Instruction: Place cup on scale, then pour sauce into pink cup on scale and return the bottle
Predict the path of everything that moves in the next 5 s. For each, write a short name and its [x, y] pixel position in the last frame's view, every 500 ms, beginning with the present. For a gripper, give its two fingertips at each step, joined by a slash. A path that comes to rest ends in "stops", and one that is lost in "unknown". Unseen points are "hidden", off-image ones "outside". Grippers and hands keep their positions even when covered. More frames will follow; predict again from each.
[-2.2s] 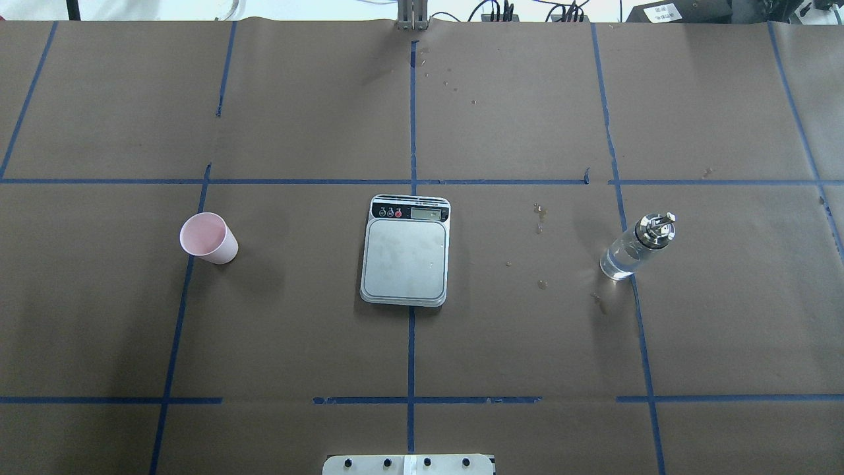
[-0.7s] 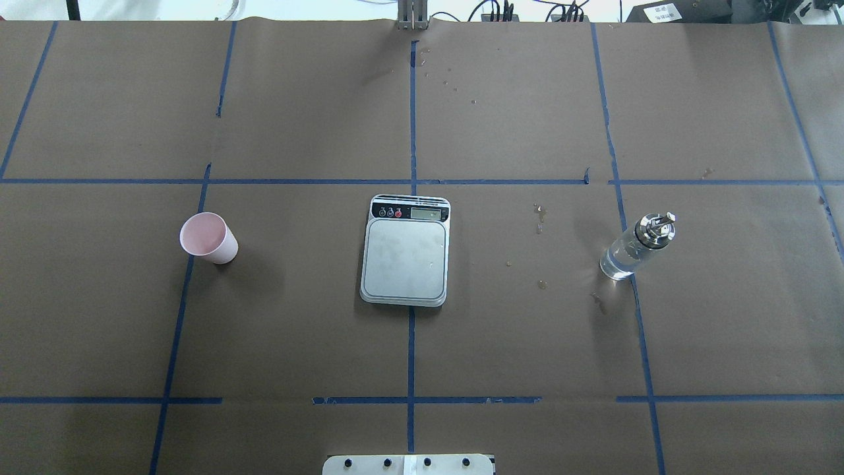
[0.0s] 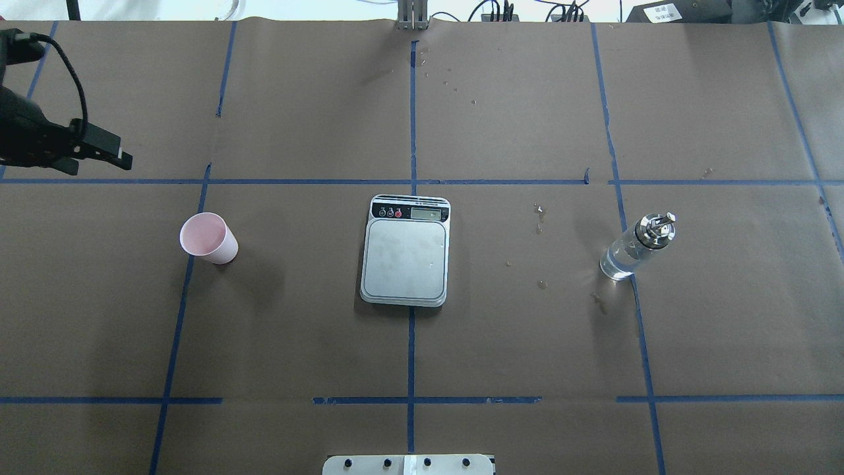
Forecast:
pink cup: [208, 237] [208, 237] [208, 237] [208, 237] [208, 237] [208, 237] [208, 235] [208, 231] [265, 202] [361, 206] [400, 225]
robot's left gripper: [80, 169]/[130, 165] [133, 214]/[185, 207] [145, 227]/[195, 220] [157, 237]/[206, 232] [162, 239]/[211, 235] [170, 243]/[210, 239] [188, 247]/[199, 246] [190, 238]/[192, 238] [245, 212]/[247, 211] [347, 219]/[349, 218] [380, 238]/[382, 237]

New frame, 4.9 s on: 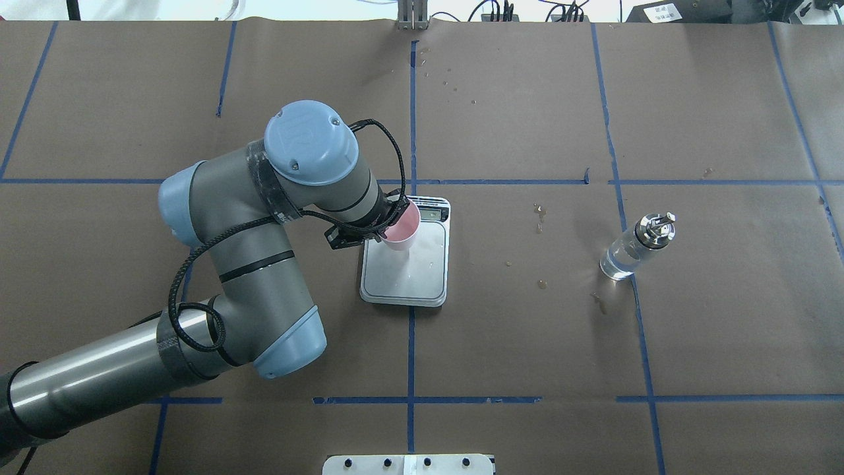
robot's left gripper: [379, 237]/[381, 236] [387, 243]/[388, 242] [387, 251]/[388, 250] [375, 256]/[395, 248] [349, 261]/[403, 241] [301, 227]/[359, 209] [230, 176]/[292, 160] [171, 133]/[235, 124] [119, 129]/[184, 129] [39, 135]/[102, 151] outside/[35, 145]
robot's right gripper: outside outside outside outside outside outside [748, 197]/[816, 209] [675, 267]/[738, 273] [651, 278]/[710, 279] [630, 269]/[684, 270] [615, 266]/[668, 266]

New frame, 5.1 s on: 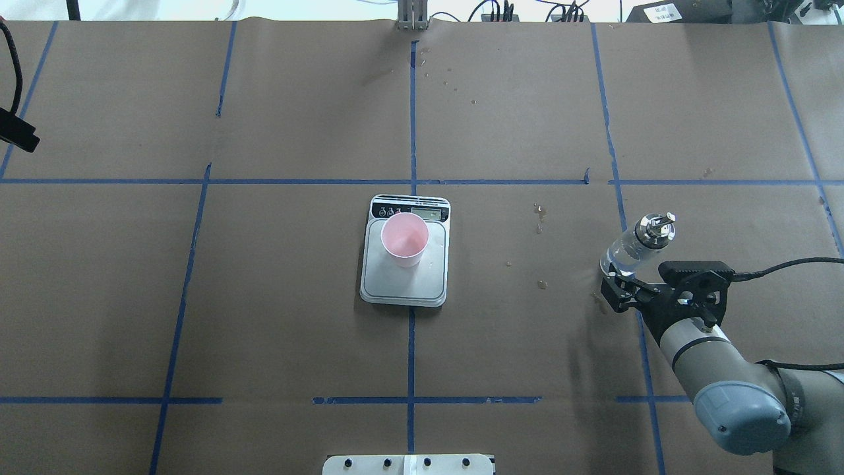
clear glass bottle with metal spout: [637, 247] [637, 247] [637, 247] [637, 245] [635, 241] [622, 215] [606, 181] [574, 165] [542, 149] [519, 158] [515, 175]
robot's left gripper: outside/[33, 145] outside/[26, 138] outside/[24, 137] outside/[24, 138] outside/[25, 137] outside/[25, 134] outside outside outside outside outside
robot's right gripper: [614, 266]/[666, 266] [610, 263]/[662, 261] [611, 257]/[663, 255] [611, 247]/[663, 245] [607, 240]/[657, 239] [600, 211]/[637, 209] [581, 177]/[621, 168] [543, 145]/[585, 128] [519, 138]/[558, 114] [509, 162]/[543, 137] [507, 174]/[535, 149]

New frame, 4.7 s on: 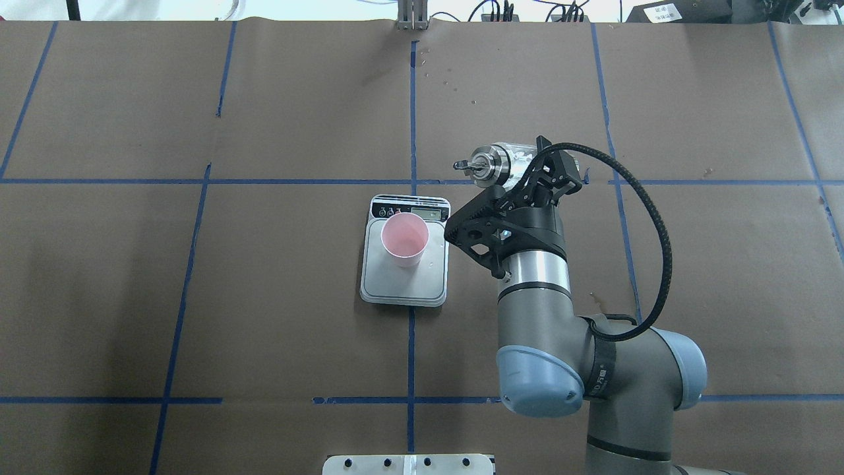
clear glass bottle with metal spout: [516, 166] [514, 179] [501, 185] [495, 190] [491, 181] [493, 175] [495, 170] [496, 166] [499, 163] [506, 166] [504, 169]
robot's right gripper: [509, 167]/[540, 141] [507, 178]/[532, 154] [498, 185]/[515, 161] [492, 186]/[503, 163] [492, 176]/[495, 153] [497, 170]/[494, 148] [502, 161]/[493, 140] [505, 157]/[491, 137] [506, 157]/[496, 136] [509, 161]/[509, 140] [502, 166]/[511, 145]

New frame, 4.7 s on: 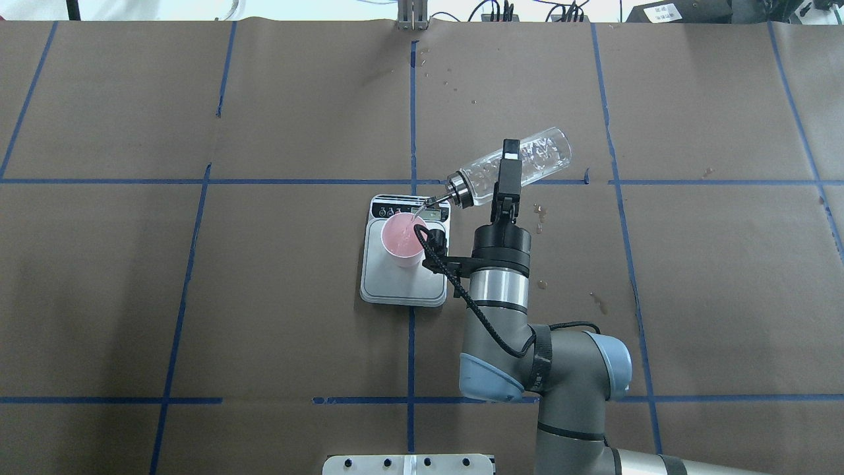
clear glass bottle with metal spout: [508, 168] [502, 170] [497, 172] [519, 172] [566, 171] [613, 169] [637, 177] [648, 186] [650, 192] [647, 198] [642, 205]
robot's right gripper: [507, 163]/[511, 141] [498, 167]/[512, 145] [487, 167]/[514, 146] [502, 164]/[542, 147] [543, 152]/[588, 141] [590, 163]/[633, 159] [613, 175]/[652, 180] [625, 180]/[662, 189] [630, 182]/[666, 191] [621, 190]/[657, 198] [619, 196]/[655, 204]

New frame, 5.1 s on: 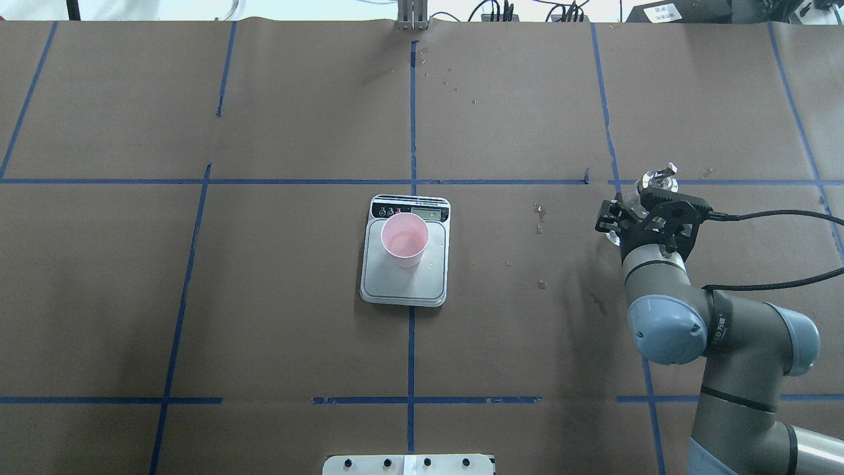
clear glass bottle with metal spout: [641, 206] [640, 212] [638, 218] [641, 219] [641, 219] [643, 221] [645, 224] stops
robot's right gripper: [619, 198]/[655, 206] [618, 209]/[654, 216] [618, 210]/[654, 218] [621, 211]/[656, 218] [621, 211]/[657, 217] [616, 210]/[663, 219] [614, 211]/[665, 221] [612, 216]/[663, 226] [614, 225]/[666, 235] [617, 228]/[669, 238] [620, 240]/[673, 251]

